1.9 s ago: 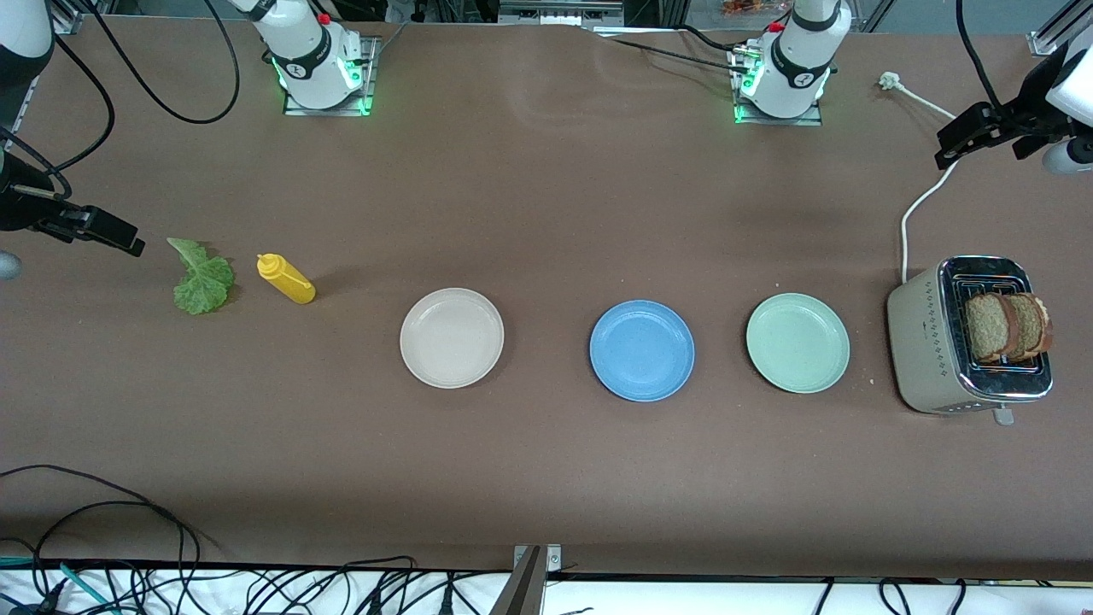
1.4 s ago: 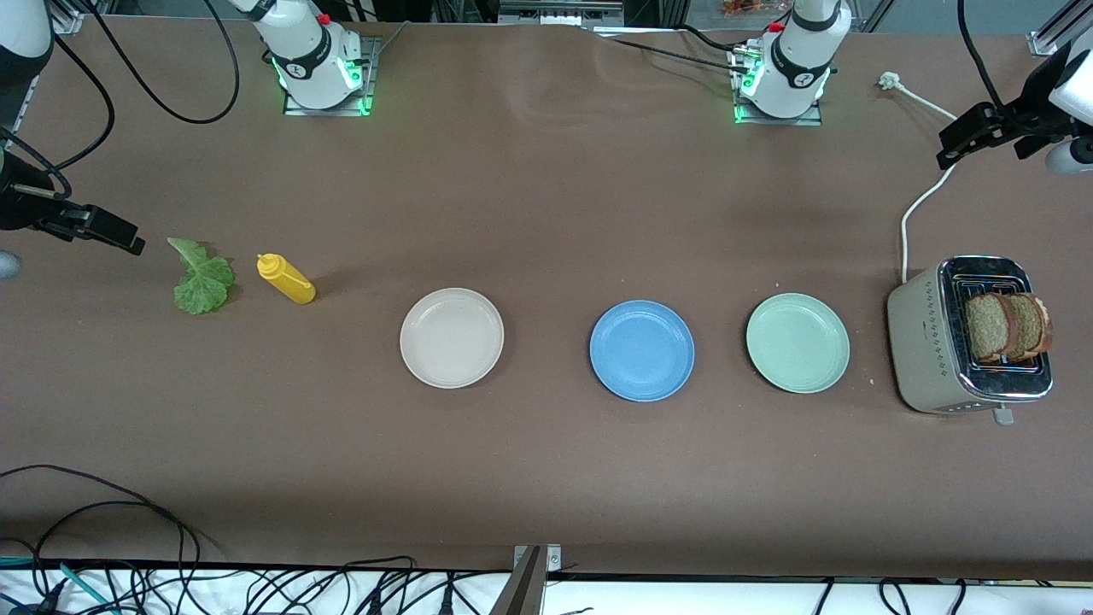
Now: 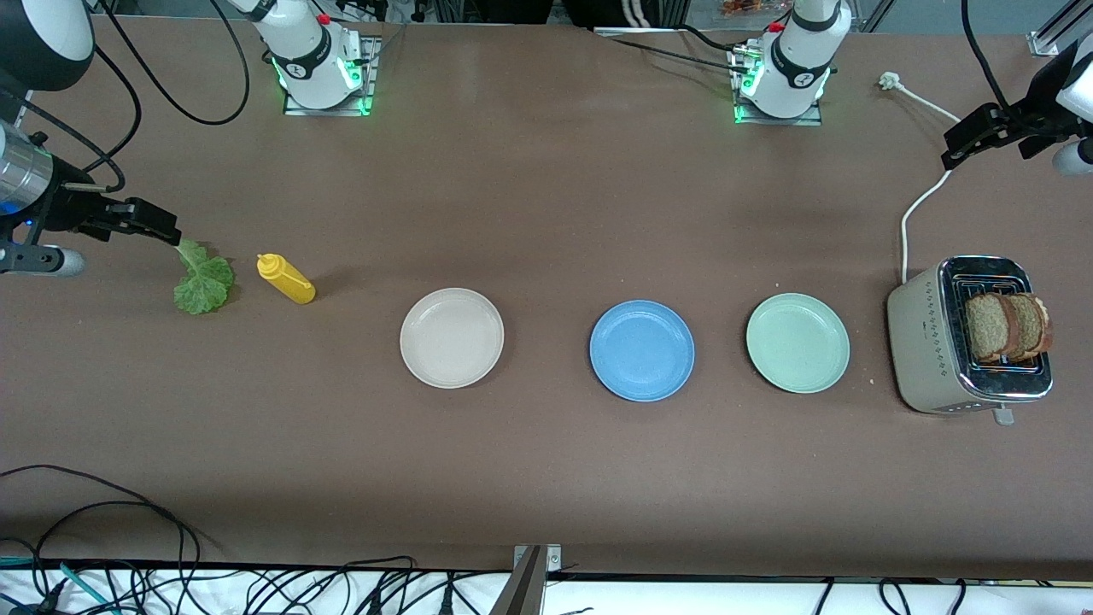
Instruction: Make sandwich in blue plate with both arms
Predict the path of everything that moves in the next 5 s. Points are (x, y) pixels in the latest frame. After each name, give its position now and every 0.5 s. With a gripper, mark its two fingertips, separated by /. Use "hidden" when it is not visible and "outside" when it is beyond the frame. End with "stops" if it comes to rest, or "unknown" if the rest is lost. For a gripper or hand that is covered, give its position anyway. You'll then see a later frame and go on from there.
robot's right gripper: (110, 235)/(173, 240) (113, 233)/(181, 237) (117, 234)/(184, 237) (98, 233)/(168, 236) (101, 234)/(170, 237) (133, 252)/(198, 254) (141, 254)/(205, 255) (145, 256)/(208, 257) (148, 258)/(211, 259) stops

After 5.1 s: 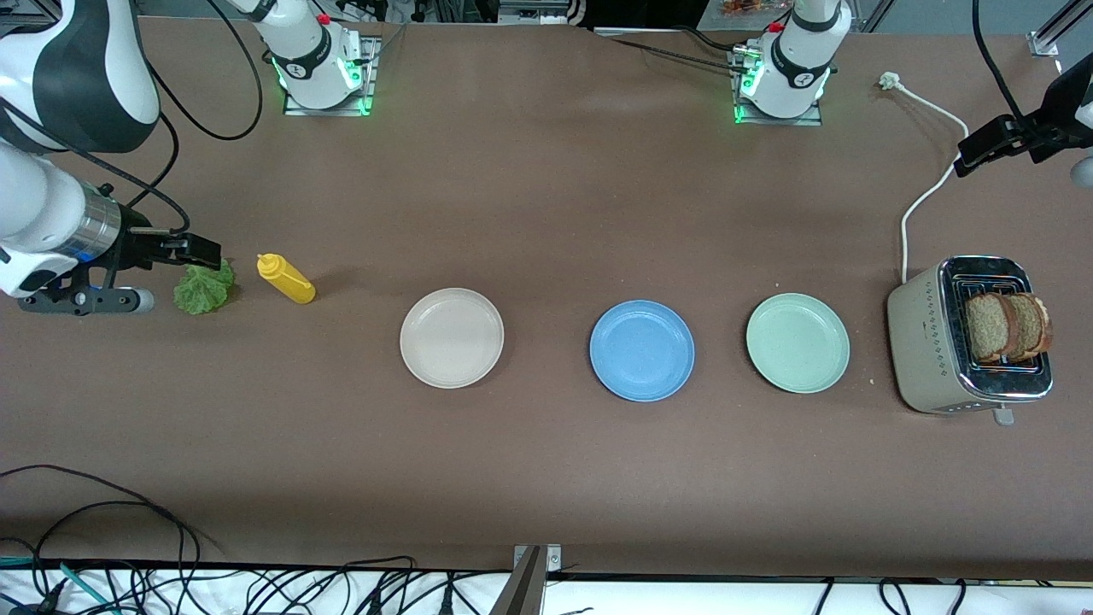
bread slice: (982, 328) (982, 328) (982, 328) (982, 328) (982, 328) (982, 328) (982, 328) (986, 320) (1010, 278) (984, 256) (940, 245)
robot's left gripper: (959, 169)/(1029, 157) (958, 170)/(1027, 158) (955, 191)/(1021, 178) (999, 234)/(1058, 229) (985, 294)/(1043, 293) (963, 327)/(1017, 327) (971, 329)/(1014, 332) (994, 326)/(1002, 327) (1031, 283)/(1037, 283) (1055, 226)/(1062, 227) (967, 241)/(971, 243)

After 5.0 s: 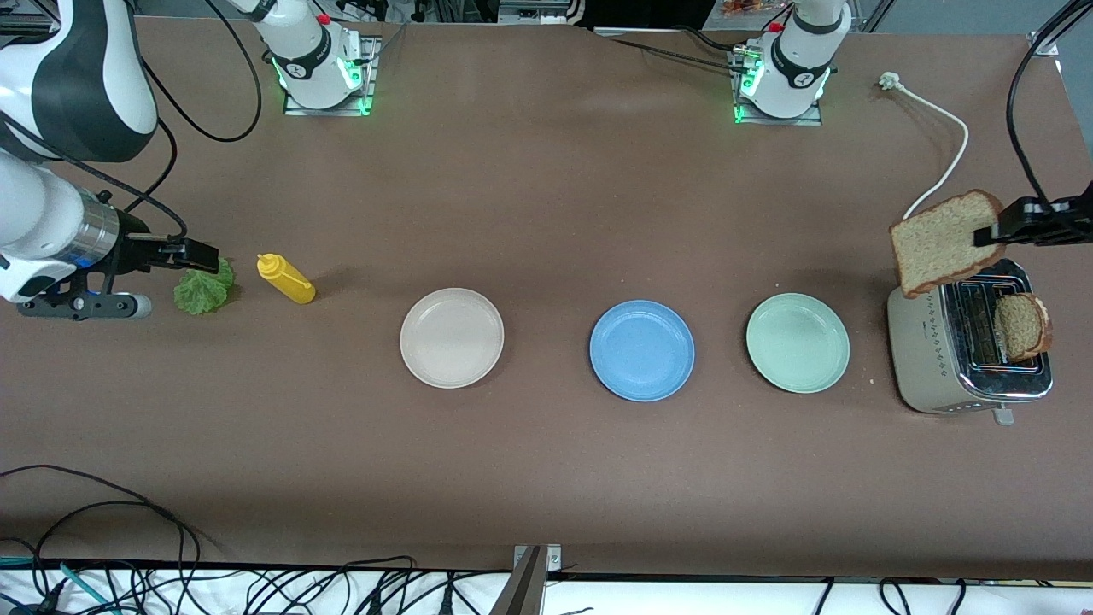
bread slice: (946, 243) (876, 266) (791, 300) (686, 337) (649, 350) (643, 344) (644, 333) (644, 337) (645, 340) stops
robot's left gripper: (973, 239)/(978, 241) (892, 265)/(895, 267) (820, 300)/(823, 301) (699, 343)/(702, 343) (660, 354)/(662, 354) (661, 350)/(663, 350) (659, 337)/(661, 337) (658, 337)/(661, 337) (657, 344)/(665, 344) (686, 360)/(710, 362) (743, 367)/(770, 378)

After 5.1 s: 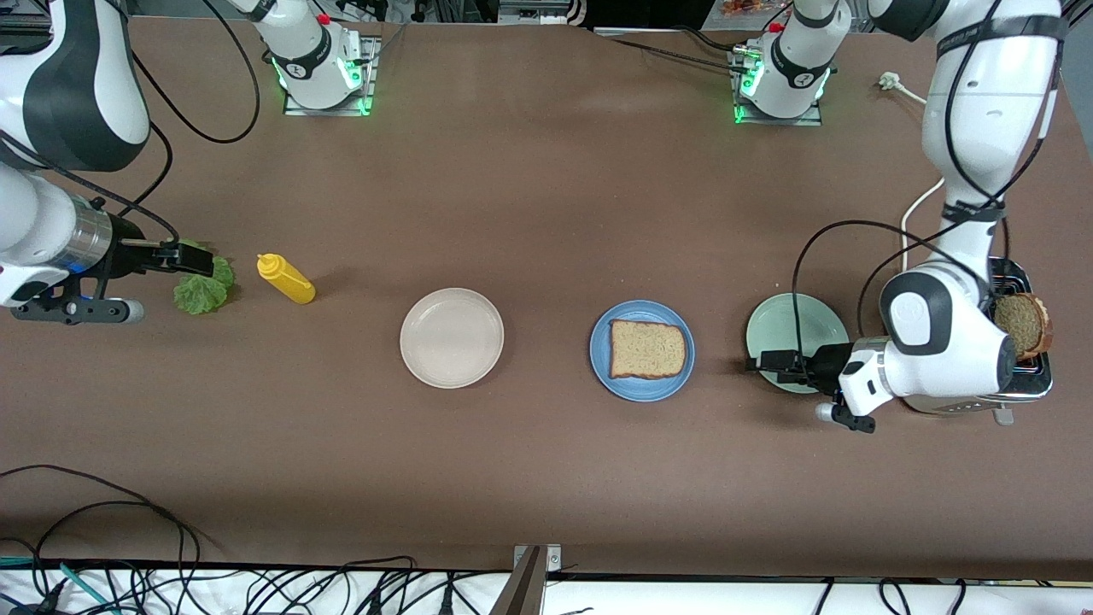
robot's left gripper: (747, 365)/(776, 376) (814, 317)/(859, 330) (894, 262)/(955, 275) (953, 217)/(1024, 226) (958, 180)/(1030, 177) (943, 187)/(1014, 184) (938, 198)/(1008, 195) (936, 198)/(1006, 195) (947, 197)/(1019, 193) stops
robot's right gripper: (146, 268)/(207, 271) (127, 272)/(187, 271) (124, 274)/(180, 270) (125, 290)/(175, 280) (151, 291)/(194, 276) (161, 285)/(201, 268) (173, 284)/(210, 267) (190, 277)/(199, 272) (191, 276)/(192, 276) (176, 277)/(178, 277) (178, 275)/(197, 266)

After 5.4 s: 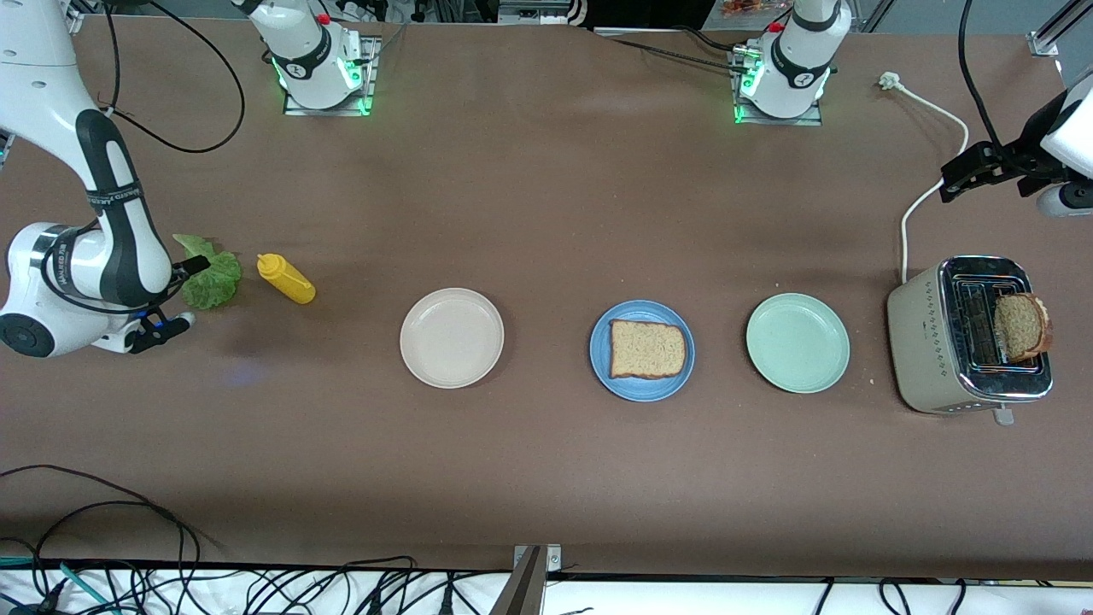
green lettuce leaf: (210, 275) (209, 275) (209, 275) (205, 277) (187, 289) (168, 301) (185, 311) (267, 322) (386, 352) (495, 362) (591, 368)
robot's left gripper: (945, 195)/(1017, 190) (932, 193)/(1005, 190) (932, 192)/(1006, 190) (933, 192)/(1006, 190) (933, 192)/(1006, 190) (933, 192)/(1006, 190) (933, 192)/(1006, 190) (933, 192)/(1006, 190) (935, 192)/(1009, 189) (955, 191)/(1028, 185) (968, 186)/(1042, 179)
robot's right gripper: (166, 278)/(203, 261) (174, 268)/(209, 252) (186, 262)/(205, 253) (197, 258)/(197, 258) (179, 266)/(179, 266) (158, 276)/(158, 275) (167, 287)/(168, 286) (263, 292)/(264, 292) (387, 323)/(388, 323) (511, 340)/(512, 339) (582, 347)/(582, 346)

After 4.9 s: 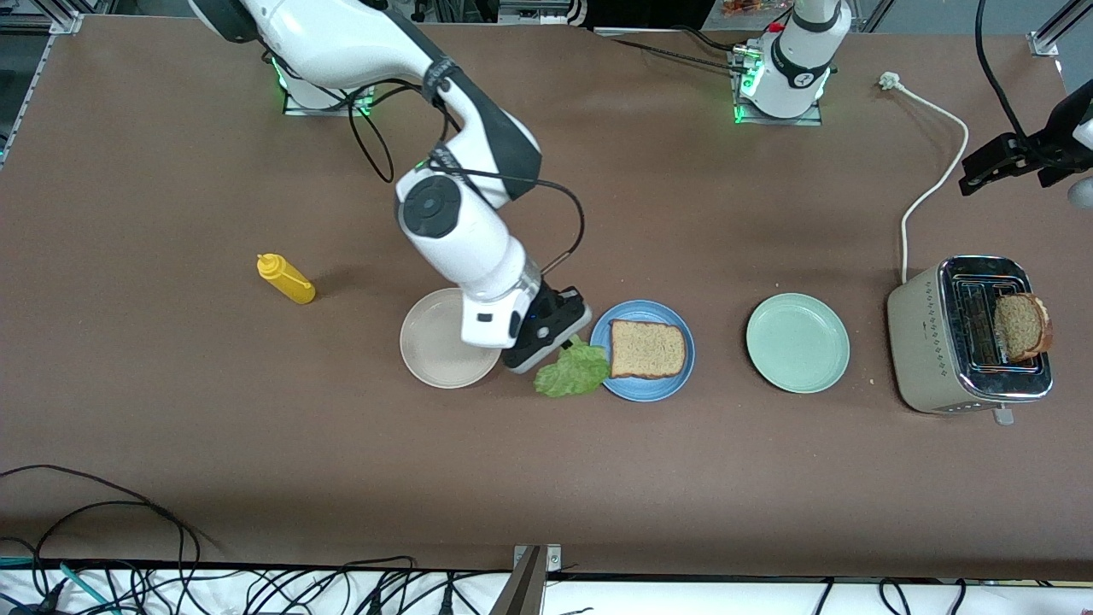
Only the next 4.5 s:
green lettuce leaf: (574, 369) (626, 362) (638, 344) (635, 329) (634, 330) (637, 337) (639, 339) (645, 366) stops
robot's right gripper: (565, 345)/(566, 344) (613, 348)/(613, 348) (623, 335)/(624, 334) (612, 317)/(613, 316) (610, 319)/(610, 318) (616, 330)/(617, 330) (619, 333)/(620, 332) (611, 345)/(627, 318) (578, 358)/(607, 318) (443, 355)/(486, 312)

